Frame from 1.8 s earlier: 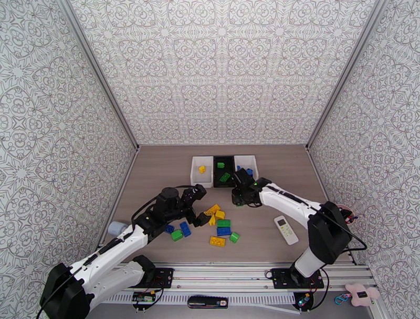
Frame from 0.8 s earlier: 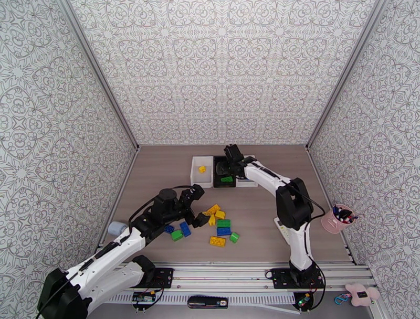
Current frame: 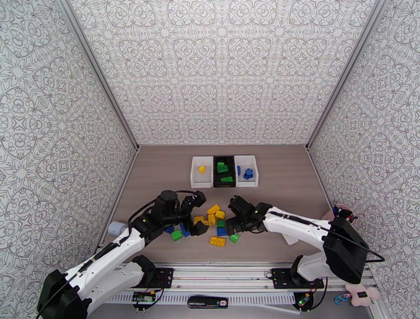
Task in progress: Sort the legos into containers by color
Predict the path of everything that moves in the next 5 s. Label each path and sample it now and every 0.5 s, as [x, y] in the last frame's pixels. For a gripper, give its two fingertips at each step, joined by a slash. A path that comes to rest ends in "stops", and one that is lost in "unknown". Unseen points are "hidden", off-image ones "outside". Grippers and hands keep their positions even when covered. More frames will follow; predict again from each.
small green lego brick: [234, 238] [234, 238] [240, 239] [243, 240] [247, 238] [247, 234] hidden hidden hidden hidden [223, 176]
right gripper: [228, 234]/[238, 228] [229, 242]/[239, 236] [234, 244]/[245, 238] [237, 244]/[247, 238] [240, 242]/[251, 238] [241, 238]/[251, 234] [231, 204]/[239, 201] [221, 171]/[227, 168] [222, 169]/[227, 165] [226, 176]/[230, 168] [229, 181]/[232, 171]

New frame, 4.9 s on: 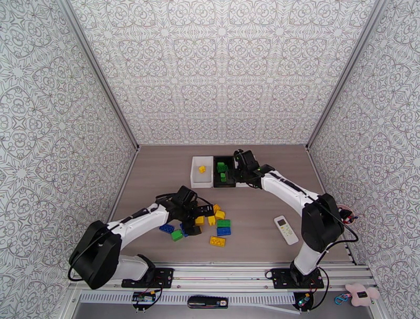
yellow lego brick: [199, 221] [200, 213] [201, 206] hidden [201, 169] [204, 172] stops
left gripper: [199, 228]/[199, 217] [201, 219]/[199, 209] [202, 211]/[199, 202] [199, 182]/[198, 175] [202, 172]/[201, 165] [199, 177]/[199, 169] [194, 183]/[194, 174] [186, 189]/[186, 179] [186, 191]/[186, 181] [187, 196]/[187, 188] [193, 204]/[188, 198]
right gripper: [229, 181]/[232, 171] [229, 181]/[232, 171] [229, 180]/[232, 171] [220, 187]/[221, 177] [220, 193]/[221, 182] [222, 202]/[221, 192] [221, 212]/[221, 202] [217, 220]/[221, 210] [217, 219]/[221, 211] [219, 213]/[223, 206] [217, 194]/[220, 187]

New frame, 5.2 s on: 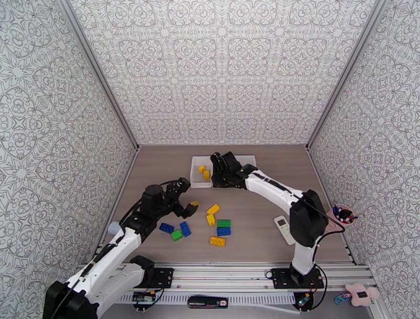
long blue lego brick: [167, 228] [167, 228] [167, 228] [167, 228] [167, 228] [167, 228] [167, 228] [167, 227] [173, 220] [198, 189] [227, 171]
left gripper: [197, 207]/[189, 203] [199, 212]/[191, 207] [199, 212]/[191, 207] [193, 208]/[190, 201] [175, 215]/[180, 202] [152, 232]/[166, 208] [157, 239]/[167, 215] [160, 235]/[168, 219] [168, 225]/[174, 214] [194, 191]/[200, 183] [223, 173]/[230, 166]
right gripper: [215, 184]/[217, 177] [203, 168]/[207, 162] [200, 169]/[206, 162] [204, 174]/[207, 165] [210, 181]/[211, 171] [216, 188]/[217, 178] [218, 192]/[218, 181] [219, 191]/[219, 181] [222, 190]/[222, 180] [231, 189]/[232, 178] [243, 192]/[244, 181]

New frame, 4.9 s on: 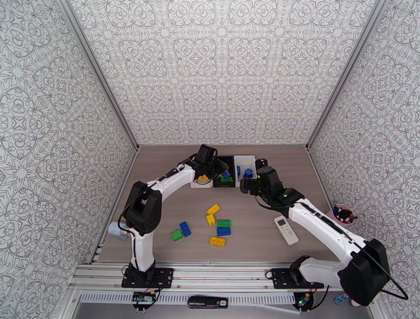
long blue lego brick: [224, 173] [238, 165] [244, 167] stops
left gripper: [220, 175]/[227, 167] [234, 168]/[241, 161] [234, 167]/[245, 154] [223, 165]/[230, 156] [193, 181]/[196, 170] [183, 186]/[185, 176] [182, 188]/[184, 177] [185, 188]/[187, 178] [191, 191]/[192, 181] stops
right gripper: [242, 192]/[243, 180] [247, 194]/[247, 183] [247, 194]/[247, 184] [234, 203]/[234, 193] [213, 212]/[212, 202] [206, 217]/[211, 206] [206, 216]/[212, 207] [208, 213]/[213, 206] [209, 201]/[212, 194] [201, 175]/[205, 168] [196, 170]/[202, 164]

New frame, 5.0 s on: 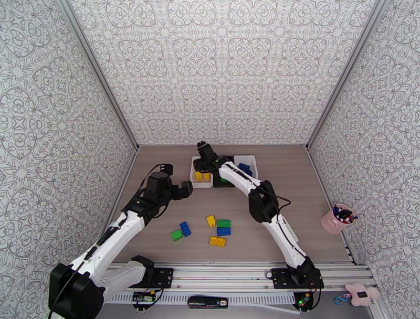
left gripper: [190, 194]/[191, 183] [187, 202]/[188, 191] [179, 223]/[187, 214] [172, 237]/[185, 227] [173, 238]/[184, 229] [173, 238]/[183, 230] [172, 238]/[182, 232] [172, 236]/[181, 230] [182, 220]/[188, 214] [202, 187]/[207, 181] [217, 171]/[222, 164]
right gripper: [196, 170]/[202, 164] [201, 173]/[204, 164] [209, 185]/[211, 175] [210, 186]/[211, 177] [210, 186]/[211, 177] [210, 186]/[211, 177] [210, 186]/[211, 177] [211, 188]/[212, 178] [217, 194]/[217, 184] [226, 202]/[226, 191] [230, 205]/[230, 194]

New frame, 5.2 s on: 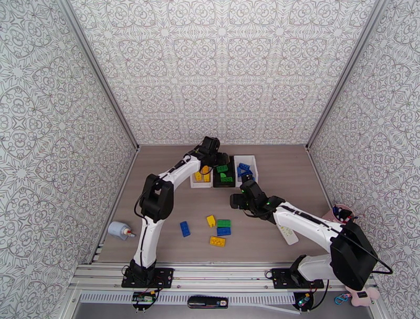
notched yellow lego brick: [211, 221] [211, 221] [211, 221] [211, 221] [211, 219] [212, 218] hidden hidden hidden [203, 168] [203, 168]
left gripper: [223, 164]/[228, 158] [210, 172]/[213, 164] [196, 181]/[198, 171] [188, 186]/[189, 176] [188, 188]/[188, 177] [187, 189]/[188, 178] [187, 193]/[188, 182] [187, 194]/[188, 183] [186, 198]/[187, 187] [189, 219]/[193, 209] [181, 230]/[194, 223]
right gripper: [232, 207]/[232, 196] [221, 213]/[224, 204] [211, 219]/[217, 212] [205, 222]/[212, 216] [207, 221]/[214, 216] [208, 220]/[215, 215] [210, 196]/[215, 192] [202, 174]/[207, 169] [198, 174]/[205, 166] [210, 180]/[211, 171] [214, 187]/[215, 177]

